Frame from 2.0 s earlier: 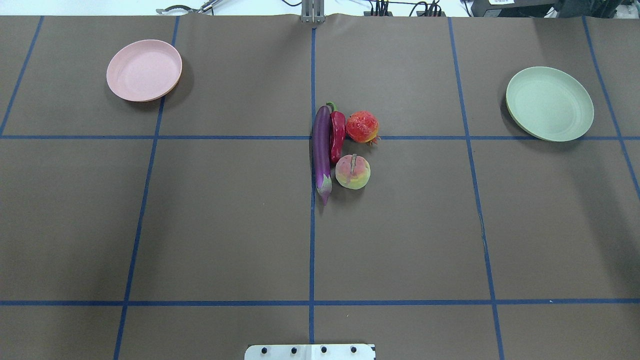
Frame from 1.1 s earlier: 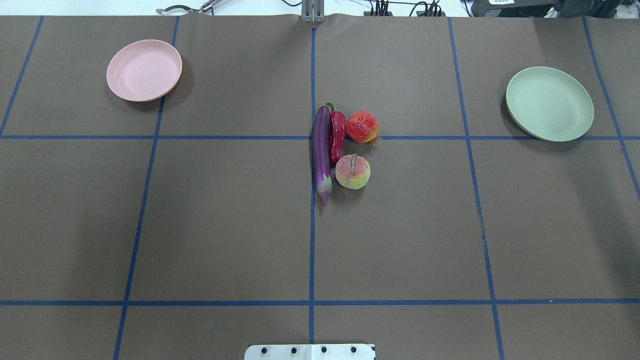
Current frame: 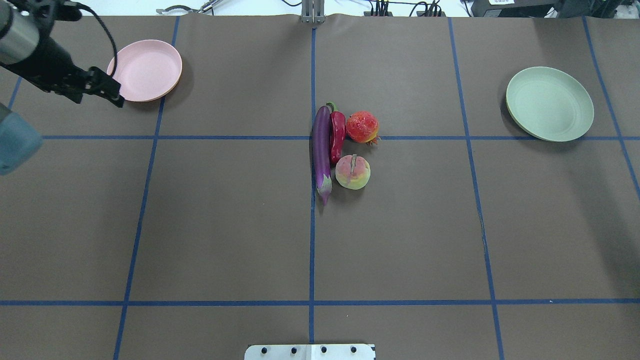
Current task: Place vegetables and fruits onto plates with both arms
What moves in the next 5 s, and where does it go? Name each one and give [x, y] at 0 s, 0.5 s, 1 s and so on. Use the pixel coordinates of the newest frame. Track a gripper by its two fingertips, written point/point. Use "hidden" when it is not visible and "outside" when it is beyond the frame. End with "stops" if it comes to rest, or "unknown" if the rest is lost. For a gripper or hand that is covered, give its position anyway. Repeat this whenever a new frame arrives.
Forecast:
purple eggplant: [322, 153] [322, 153] [322, 153] [322, 153] [322, 153] [322, 153] [322, 153] [321, 153] [321, 153] [320, 147] [309, 136]
robot's left gripper: [86, 101]/[124, 105] [205, 117]/[244, 115] [264, 121]/[299, 117] [287, 125]/[318, 122] [297, 128]/[326, 126] [301, 133]/[327, 132] [302, 137]/[325, 135] [304, 138]/[327, 137] [307, 142]/[328, 141] [311, 144]/[327, 144] [304, 126]/[318, 124]

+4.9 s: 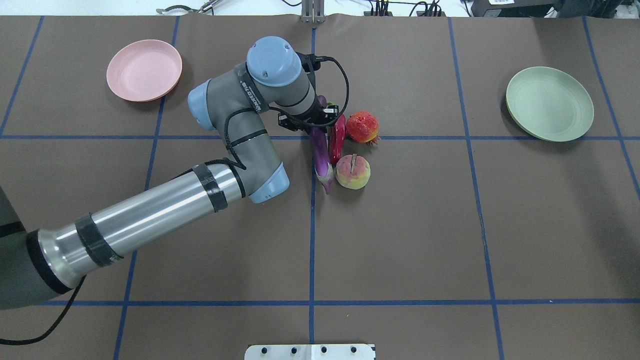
purple eggplant: [320, 142] [273, 115] [206, 83] [153, 56] [129, 41] [125, 41] [123, 41] [123, 41] [123, 41] [127, 40] [127, 48]
pink-green peach: [353, 171] [353, 171] [353, 171] [353, 171] [353, 171] [353, 171] [353, 171] [353, 171] [352, 172] [354, 165] [360, 143]
robot's left gripper: [309, 133]/[323, 131] [265, 106]/[279, 103] [198, 85]/[212, 80] [137, 47]/[151, 41] [120, 39]/[133, 33] [115, 40]/[128, 35] [113, 39]/[126, 34] [113, 38]/[127, 33] [114, 38]/[127, 33] [117, 38]/[130, 33] [120, 43]/[133, 39]
robot's right gripper: outside [604, 103]/[637, 105] [514, 107]/[551, 110] [430, 126]/[468, 131] [386, 138]/[424, 142] [358, 150]/[395, 153] [341, 160]/[378, 162] [334, 164]/[370, 166] [336, 171]/[369, 172] [338, 165]/[370, 167] [339, 141]/[373, 144]

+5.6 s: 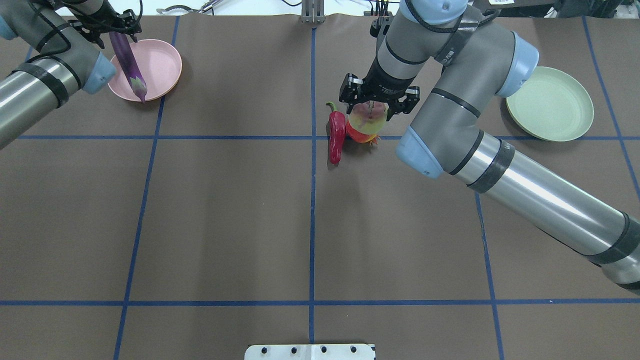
pink-green peach: [368, 116] [399, 76] [473, 43] [536, 41] [562, 49] [571, 64] [570, 84] [573, 96] stops
robot's left gripper: [106, 47]/[135, 42] [113, 35]/[148, 28] [197, 44]/[229, 30] [287, 81]/[323, 76] [306, 104]/[341, 111] [312, 118]/[346, 127] [315, 125]/[348, 135] [314, 129]/[347, 138] [317, 134]/[350, 144] [320, 140]/[348, 148] [320, 142]/[347, 151]
robot's right gripper: [350, 112]/[384, 119] [378, 74]/[413, 82] [456, 40]/[492, 40] [516, 44]/[551, 38] [542, 54]/[576, 47] [554, 68]/[586, 62] [554, 89]/[586, 83] [558, 104]/[590, 97] [559, 101]/[593, 94] [561, 85]/[597, 79] [558, 73]/[596, 68]

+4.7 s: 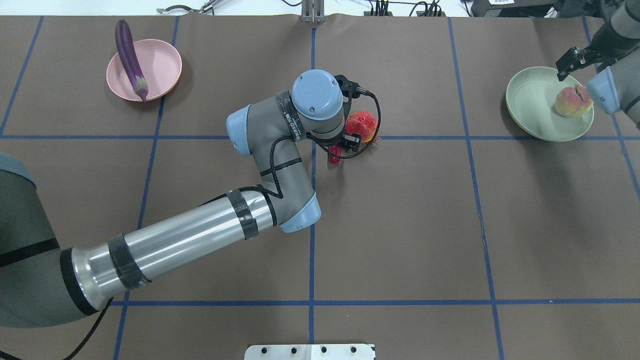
red chili pepper: [337, 135] [337, 135] [336, 135] [327, 117] [281, 83] [222, 50] [171, 33] [158, 31] [145, 30] [143, 33] [139, 42]
red pomegranate: [362, 127] [364, 127] [371, 126] [386, 121] [397, 121] [404, 122] [404, 122] [405, 122] [405, 122] [407, 123] [412, 106]
robot's left gripper: [320, 141]/[347, 149] [321, 144]/[348, 152] [330, 148]/[342, 152] [327, 133]/[336, 135] [283, 99]/[293, 99] [217, 62]/[227, 61] [176, 49]/[186, 48] [162, 46]/[172, 45] [151, 45]/[161, 43] [149, 47]/[159, 46] [140, 58]/[150, 56]
robot's right gripper: [561, 79]/[597, 74] [554, 71]/[591, 67] [544, 65]/[581, 62] [519, 66]/[554, 67] [459, 88]/[495, 91] [411, 109]/[447, 112] [397, 109]/[433, 112] [389, 111]/[424, 113] [388, 121]/[422, 122] [391, 124]/[423, 125] [393, 109]/[423, 110]

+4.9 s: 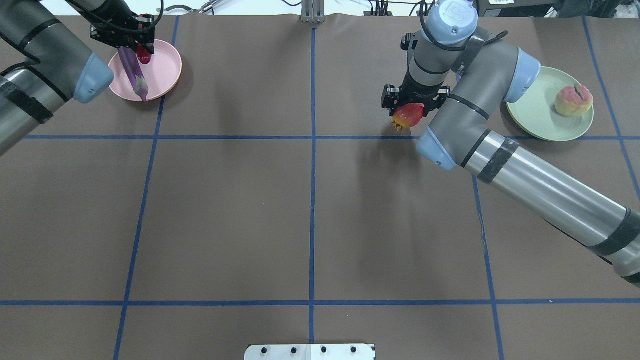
red chili pepper: [138, 40] [142, 50] [156, 49] [154, 50] [152, 54] [151, 59] stops
red pomegranate: [409, 112] [420, 88] [440, 67] [452, 60] [481, 61] [517, 65] [546, 70] [549, 83] [551, 96] [534, 95] [530, 94]
robot's left gripper: [143, 55]/[153, 53] [145, 66]/[154, 64] [164, 62]/[173, 59] [159, 63]/[168, 60] [144, 59]/[168, 55] [132, 46]/[168, 41] [136, 44]/[173, 38] [137, 44]/[174, 38] [138, 42]/[174, 37] [139, 38]/[176, 33] [88, 25]/[129, 25]
robot's right gripper: [393, 114]/[423, 115] [402, 89]/[433, 91] [424, 66]/[455, 69] [434, 59]/[465, 62] [451, 57]/[483, 58] [497, 55]/[529, 51] [531, 77]/[562, 70] [544, 94]/[574, 87] [540, 98]/[573, 90] [535, 85]/[571, 79] [579, 49]/[616, 48]

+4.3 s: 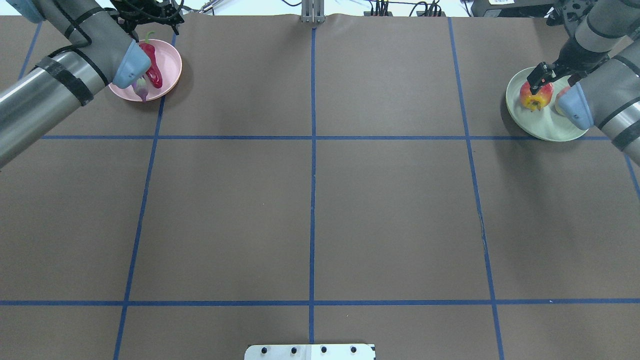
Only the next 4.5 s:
robot's left gripper: [140, 40]/[177, 34] [115, 29]/[154, 27] [25, 40]/[67, 44] outside/[1, 78] outside outside outside outside outside outside
robot's right gripper: [534, 92]/[570, 84] [559, 61]/[595, 57] [614, 52]/outside outside outside outside outside outside outside outside

